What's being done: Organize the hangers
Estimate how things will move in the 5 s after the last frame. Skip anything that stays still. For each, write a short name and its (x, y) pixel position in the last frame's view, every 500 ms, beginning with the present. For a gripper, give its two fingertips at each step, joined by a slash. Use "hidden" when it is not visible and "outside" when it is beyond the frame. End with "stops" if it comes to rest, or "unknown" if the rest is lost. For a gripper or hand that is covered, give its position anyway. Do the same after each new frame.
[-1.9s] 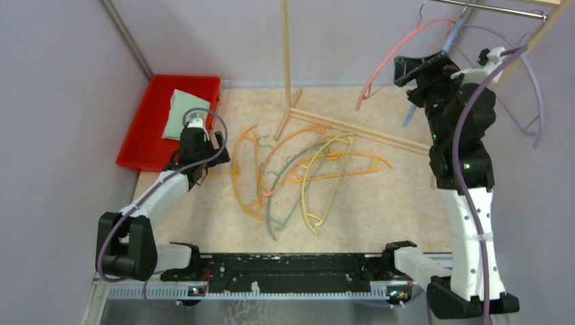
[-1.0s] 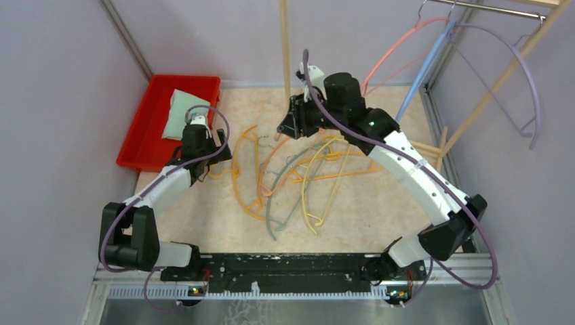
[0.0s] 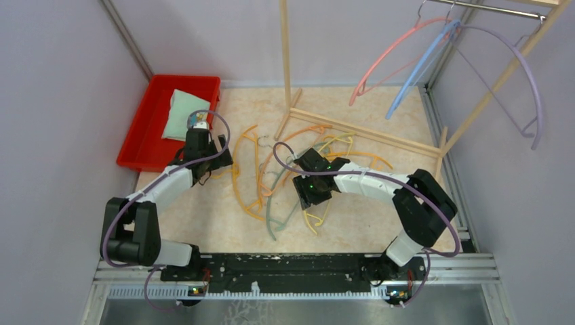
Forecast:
yellow hanger: (324, 180) (324, 180) (318, 155) (308, 116) (324, 65) (337, 28) (341, 28) (348, 36) (356, 26) (367, 22) (389, 24)
pink hanger: (402, 57) (402, 57) (402, 57) (402, 56) (405, 55) (411, 46) (413, 41) (409, 49) (406, 50) (409, 52) (412, 54)
blue hanger: (422, 68) (422, 68) (423, 68) (424, 66) (425, 64) (430, 54) (432, 49) (428, 57) (423, 57) (421, 56) (425, 59)
robot's right gripper: (303, 207)/(314, 202) (300, 208)/(308, 205) (304, 206)/(305, 205) (289, 153)/(289, 153) (285, 97)/(286, 97) (293, 57)/(294, 58) (293, 58)/(294, 58) (303, 70)/(304, 70) (313, 56)/(314, 56) (323, 51)/(324, 51) (344, 54)/(345, 54)

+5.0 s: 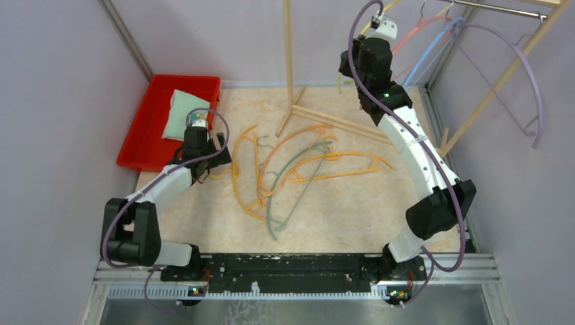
yellow hanger: (391, 24) (388, 31) (385, 38) (381, 45) (383, 52) (384, 55) (380, 54) (376, 51) (376, 46) (377, 42) (377, 39)
robot's left gripper: (205, 161)/(228, 155) (206, 160)/(229, 154) (207, 161)/(230, 155) (209, 163)/(231, 157) (209, 162)/(231, 156) (214, 160)/(236, 155) (224, 158)/(245, 155) (227, 161)/(246, 160) (228, 162)/(247, 161) (240, 164)/(255, 163) (248, 162)/(260, 159)
robot's right gripper: (345, 54)/(346, 54) (344, 48)/(367, 57) (343, 65)/(369, 68) (310, 75)/(333, 66) (269, 145)/(285, 136) (264, 156)/(274, 155) (261, 146)/(271, 146) (268, 153)/(277, 153) (274, 151)/(275, 151) (281, 155)/(282, 155) (277, 152)/(278, 152)

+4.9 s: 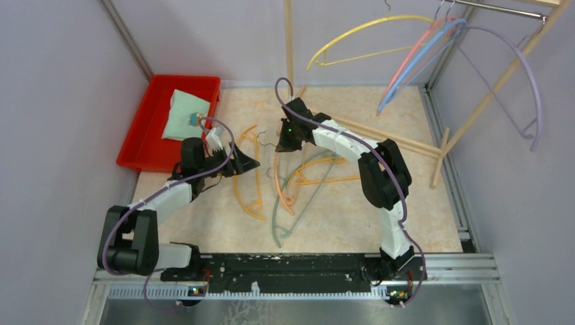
yellow hanger: (377, 39) (377, 41) (376, 43) (377, 46) (377, 50) stops
orange hanger with metal hook: (287, 160) (285, 161) (285, 162) (287, 160) (286, 144) (289, 138) (307, 127) (317, 93) (320, 45) (325, 27) (325, 28)
robot's left gripper: (247, 166)/(259, 163) (258, 153)/(269, 149) (268, 146)/(271, 145) (270, 144)/(270, 144) (268, 125)/(268, 125) (267, 117)/(267, 117) (261, 110)/(272, 107) (252, 108)/(264, 109) (252, 110)/(265, 112) (252, 116)/(266, 118) (254, 122)/(267, 123)
robot's right gripper: (277, 150)/(278, 150) (272, 157)/(273, 158) (273, 157)/(273, 157) (272, 156)/(287, 156) (271, 169)/(286, 168) (273, 168)/(274, 168) (284, 160)/(286, 159) (282, 119)/(284, 119) (280, 66)/(281, 67) (284, 56)/(285, 56) (283, 49)/(285, 49)

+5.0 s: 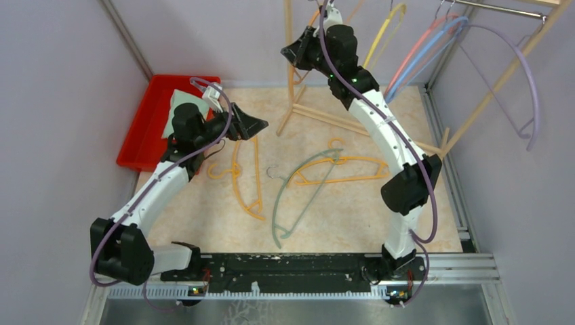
yellow hanger: (379, 52) (375, 49) (381, 44) (383, 46) (387, 55) (394, 56) (395, 55) (390, 53) (386, 54) stops
orange hanger with metal hook: (324, 29) (331, 20) (344, 17) (345, 24) (341, 42) (340, 37) (338, 36) (335, 43) (335, 39) (332, 31) (340, 29)
robot's left gripper: (254, 122)/(267, 122) (252, 122)/(266, 122) (252, 122)/(266, 122) (252, 123)/(266, 124) (254, 127)/(268, 126) (257, 134)/(271, 131) (256, 145)/(270, 142) (265, 177)/(276, 176) (268, 194)/(280, 193) (268, 191)/(280, 189) (265, 195)/(277, 193)
robot's right gripper: (283, 51)/(284, 51) (292, 40)/(293, 41) (305, 40)/(307, 40) (304, 44)/(318, 50) (326, 49)/(350, 57) (323, 64)/(346, 59) (296, 140)/(306, 136) (301, 172)/(311, 170) (314, 197)/(325, 197) (309, 192)/(318, 192) (313, 185)/(313, 185)

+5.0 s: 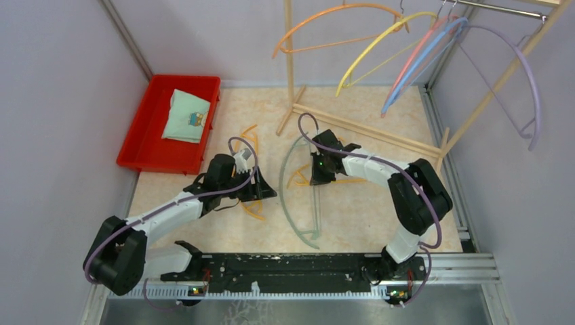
orange hanger with metal hook: (341, 29) (337, 31) (335, 31) (331, 38) (336, 37) (335, 34) (339, 33) (338, 31) (338, 31) (324, 37) (329, 42)
green hanger: (299, 189) (290, 165) (289, 165) (292, 167) (289, 167) (276, 158) (274, 146) (282, 133) (287, 130) (283, 126) (279, 122)
robot's left gripper: (265, 196)/(277, 194) (268, 192)/(280, 189) (277, 186)/(289, 182) (290, 176)/(291, 175) (277, 171)/(277, 171) (260, 168)/(260, 168) (257, 154)/(257, 154) (276, 143)/(276, 143) (274, 142)/(274, 142) (269, 141)/(269, 141) (263, 138)/(269, 137)
robot's right gripper: (312, 183)/(313, 183) (301, 159)/(301, 160) (296, 158)/(297, 158) (297, 158)/(297, 158) (301, 163)/(313, 163) (299, 162)/(312, 157) (288, 183)/(300, 175) (275, 177)/(285, 169) (273, 175)/(282, 168) (279, 176)/(289, 169) (275, 173)/(276, 172)

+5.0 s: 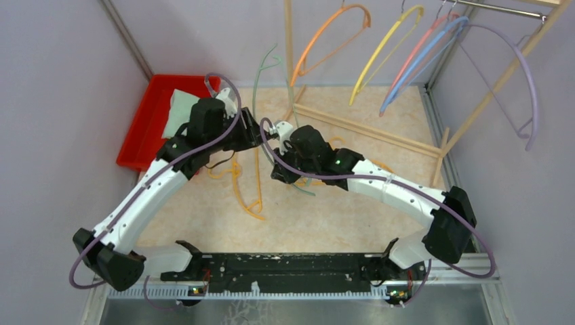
yellow hanger: (385, 52) (387, 54) (388, 53) (388, 55) (389, 54) (388, 55) (391, 54) (396, 56) (402, 58) (406, 60) (400, 57)
orange hanger with metal hook: (330, 42) (341, 41) (335, 46) (342, 45) (347, 47) (346, 43) (350, 43) (361, 46) (383, 50) (381, 51) (375, 47)
green hanger: (279, 121) (283, 129) (293, 125) (290, 115) (280, 76) (288, 57) (285, 44) (304, 38) (331, 43) (331, 43) (321, 43)
blue hanger: (424, 62) (424, 62) (424, 62) (424, 62) (424, 62) (424, 62) (425, 62) (428, 62) (435, 66) (437, 70) (432, 66)
robot's left gripper: (260, 139)/(272, 136) (245, 144)/(264, 145) (240, 149)/(259, 146) (245, 144)/(265, 141) (244, 142)/(264, 139) (237, 144)/(257, 141) (240, 145)/(261, 142) (240, 145)/(261, 142) (245, 147)/(265, 144) stops
robot's right gripper: (274, 174)/(275, 173) (275, 177)/(276, 176) (279, 165)/(280, 165) (274, 153)/(274, 153) (253, 101)/(253, 102) (259, 74)/(259, 75) (259, 60)/(259, 61) (283, 53)/(283, 53) (308, 58)/(308, 59) (308, 56)/(308, 56) (291, 62)/(292, 62)

